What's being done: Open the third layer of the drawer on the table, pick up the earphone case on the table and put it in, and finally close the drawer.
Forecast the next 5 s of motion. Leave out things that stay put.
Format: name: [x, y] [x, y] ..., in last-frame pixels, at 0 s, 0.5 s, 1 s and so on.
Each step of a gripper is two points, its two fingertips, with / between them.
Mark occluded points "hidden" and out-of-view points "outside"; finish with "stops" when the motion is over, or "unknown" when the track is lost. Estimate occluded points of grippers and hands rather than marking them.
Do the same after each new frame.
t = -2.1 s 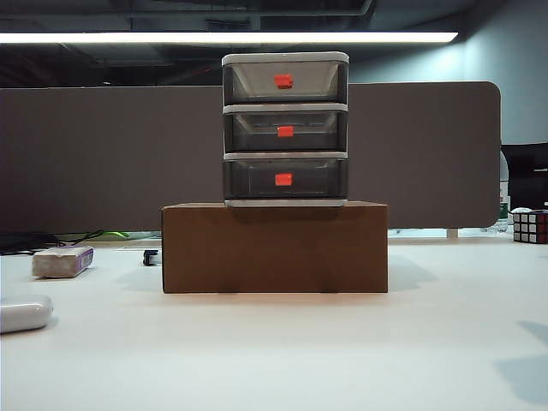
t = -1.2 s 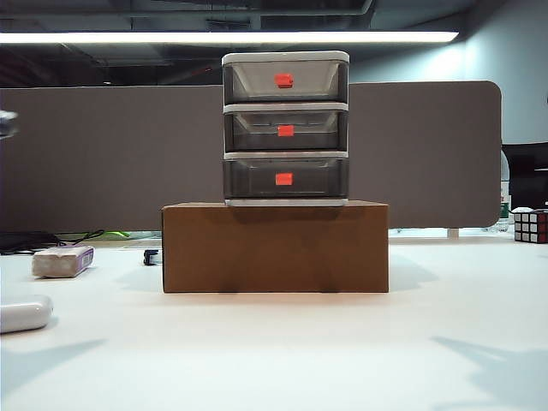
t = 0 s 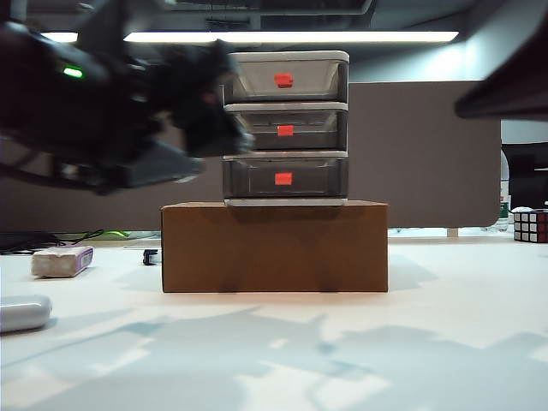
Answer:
robot's left gripper: [207, 164]/[254, 145] [257, 163]/[302, 158] [269, 185]/[312, 182] [263, 185]/[302, 181] [277, 184]/[297, 181] [287, 182]/[290, 181] [303, 179]/[306, 179] [305, 179]/[310, 179] [244, 165]/[295, 150] [99, 81]/[119, 72] [110, 168]/[124, 160]
robot's right gripper: [456, 114]/[456, 114] [350, 105]/[350, 105] [338, 119]/[338, 119] [340, 124]/[340, 124] [340, 124]/[340, 124] [323, 94]/[323, 94] [310, 109]/[310, 109] [310, 109]/[310, 109] [310, 109]/[310, 109] [308, 118]/[308, 118] [307, 128]/[307, 128]

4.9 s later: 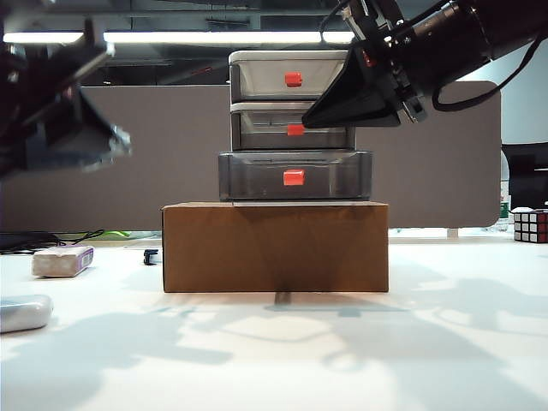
white earphone case: [17, 313] [17, 313] [17, 313] [17, 313] [17, 313] [17, 313] [17, 313] [18, 312] [19, 312] [27, 268] [130, 135]
robot's left gripper: [114, 151]/[130, 142] [72, 200]/[83, 196] outside/[2, 260] outside outside outside [12, 311]/[7, 327] [17, 311]/[16, 331] [38, 318]/[35, 331] [37, 294]/[36, 303] [154, 137]/[153, 146]
robot's right gripper: [307, 125]/[307, 125] [309, 133]/[309, 133] [309, 138]/[309, 138] [310, 140]/[310, 140] stops

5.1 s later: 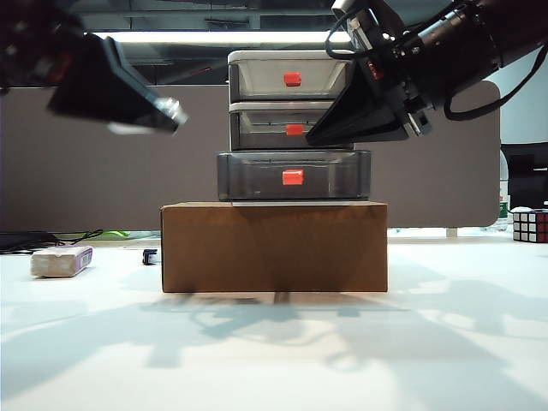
white earphone case: [146, 116] [233, 88] [279, 140] [293, 177] [294, 184] [293, 184] [292, 184] [290, 185] stops
robot's left gripper: [170, 118]/[170, 127] [252, 86]/[258, 92] [300, 144]/[310, 152] [298, 135]/[322, 145] [276, 19]/[277, 18] [258, 162]/[259, 161] [269, 168]/[270, 168] [282, 175]/[284, 175] [262, 89]/[264, 89] [89, 82]/[91, 81] [64, 112]/[66, 112]
robot's right gripper: [311, 144]/[311, 144] [314, 129]/[314, 129] [335, 102]/[335, 102] [341, 80]/[341, 80] [340, 80]/[340, 80] [341, 80]/[341, 80] [342, 82]/[342, 82] [345, 85]/[345, 85] [372, 28]/[372, 28] outside outside

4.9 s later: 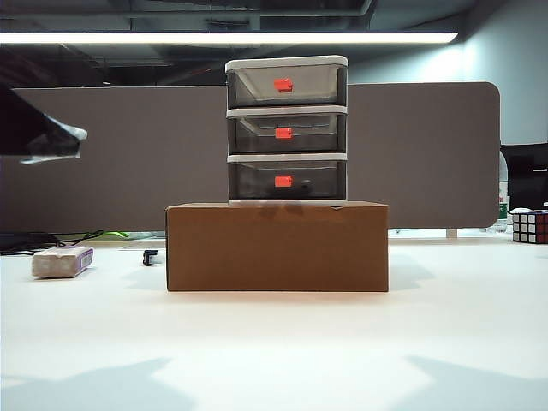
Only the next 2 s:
robot's left gripper: [70, 140]/[72, 140] [30, 130]/[32, 129] outside outside outside
robot's right gripper: outside [541, 153]/[541, 153] outside outside outside

